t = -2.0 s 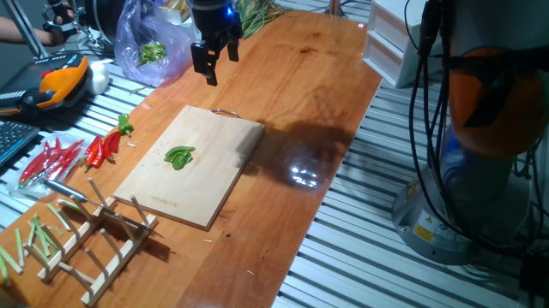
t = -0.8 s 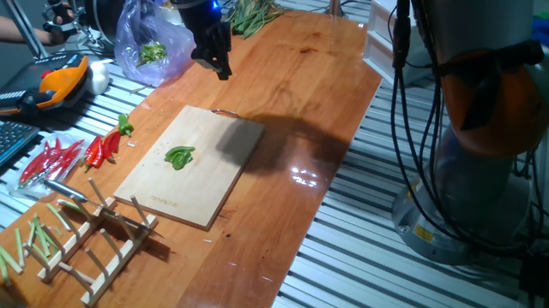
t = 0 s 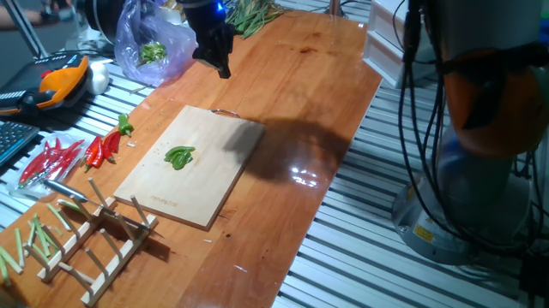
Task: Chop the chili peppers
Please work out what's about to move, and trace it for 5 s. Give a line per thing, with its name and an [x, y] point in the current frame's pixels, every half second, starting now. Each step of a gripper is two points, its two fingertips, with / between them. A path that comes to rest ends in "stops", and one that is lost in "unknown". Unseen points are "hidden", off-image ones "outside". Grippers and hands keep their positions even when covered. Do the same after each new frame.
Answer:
gripper: [224, 77]/[224, 77] [223, 77]/[223, 77] [223, 78]/[223, 78] [201, 70]/[201, 70] [171, 75]/[171, 75] [167, 106]/[167, 106] [151, 123]/[151, 123] [133, 139]/[133, 139] [123, 149]/[123, 149] [87, 152]/[89, 151] [76, 169]/[79, 165]

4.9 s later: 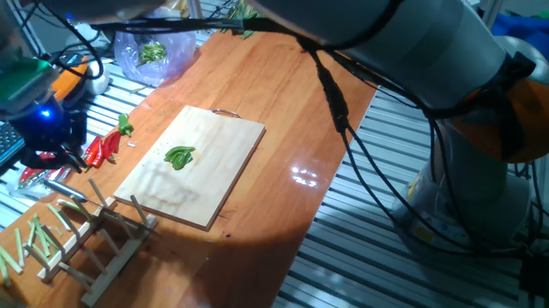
steel cleaver: [101, 208] [101, 208] [101, 208] [101, 208] [102, 208] [104, 206] [106, 204] [103, 187] [97, 174] [92, 165] [89, 162]
gripper: [74, 167]/[78, 163] [72, 189]/[82, 180] [75, 201]/[87, 190] [83, 209]/[94, 198] [90, 209]/[100, 198] [95, 207]/[98, 203] [97, 203]/[97, 202] [93, 182]/[94, 182] [88, 168]/[89, 167] [75, 148]/[75, 148] [74, 146]/[75, 146]

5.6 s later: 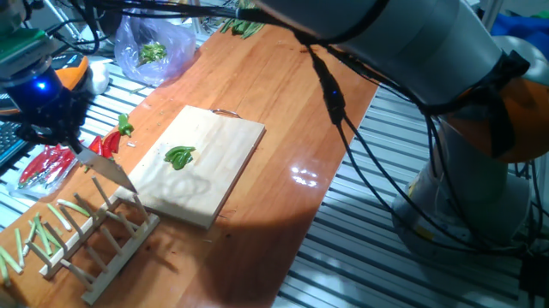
steel cleaver: [87, 158] [100, 146] [122, 130] [142, 117] [159, 111] [167, 109] [168, 115] [170, 127] [172, 145] [172, 147] [171, 149]
gripper: [74, 147]/[75, 146] [89, 136]/[90, 136] [111, 123]/[112, 123] [135, 113]/[135, 113] [155, 105]/[156, 104] [155, 103]/[156, 103] [155, 105]/[156, 104] [158, 121]/[159, 120] [161, 135]/[162, 135] [161, 139]/[161, 138] [160, 140]/[161, 140]

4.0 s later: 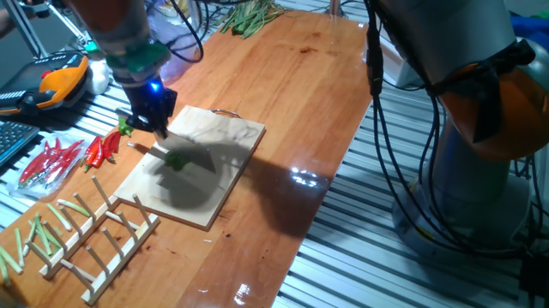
steel cleaver: [172, 145] [172, 147] [171, 149] [170, 152] [170, 153] [170, 147] [172, 152] [174, 156] [172, 157] [168, 148] [171, 151]
gripper: [161, 135]/[162, 135] [161, 139]/[161, 138] [160, 140]/[161, 140] [160, 144]/[161, 144] [159, 144]/[159, 144] [161, 138]/[161, 137] [163, 141]/[163, 140] [165, 147]/[166, 146] [163, 149]/[164, 149] [159, 139]/[159, 139] [161, 141]/[162, 141]

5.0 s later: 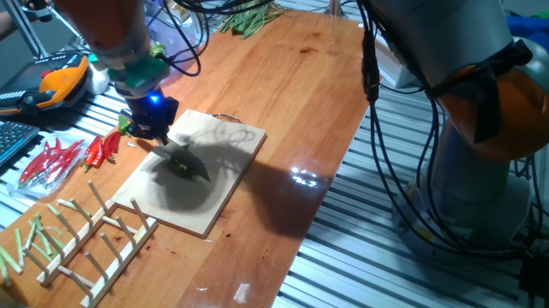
steel cleaver: [171, 151] [173, 156] [175, 161] [171, 145] [177, 151] [176, 148] [174, 141] [176, 143] [179, 147] [183, 145] [187, 144]
gripper: [161, 141]/[162, 141] [167, 146]/[167, 146] [167, 150]/[167, 149] [161, 137]/[162, 137] [168, 144]/[169, 143] [170, 148]/[170, 148] [162, 130]/[162, 130] [166, 137]/[167, 137] [169, 144]/[169, 143] [168, 138]/[169, 137] [170, 132]/[171, 131]

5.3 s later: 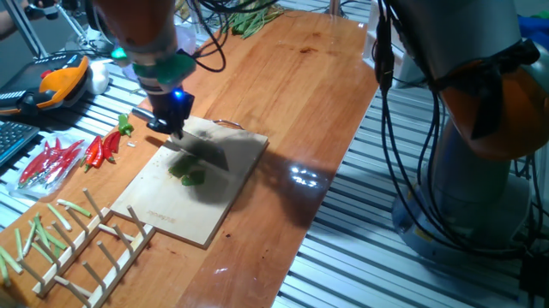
steel cleaver: [189, 143] [189, 146] [178, 134] [178, 141] [181, 149] [184, 154] [183, 152] [179, 144] [181, 148] [182, 151] [182, 154]
gripper: [176, 136]/[176, 136] [177, 140]/[178, 139] [166, 126]/[166, 125] [163, 136]/[164, 135] [170, 145]/[170, 144] [173, 152]/[174, 151] [172, 150]/[173, 150] [165, 138]/[165, 138] [168, 145]/[169, 145] [171, 150]/[171, 149] [169, 151]/[169, 150]

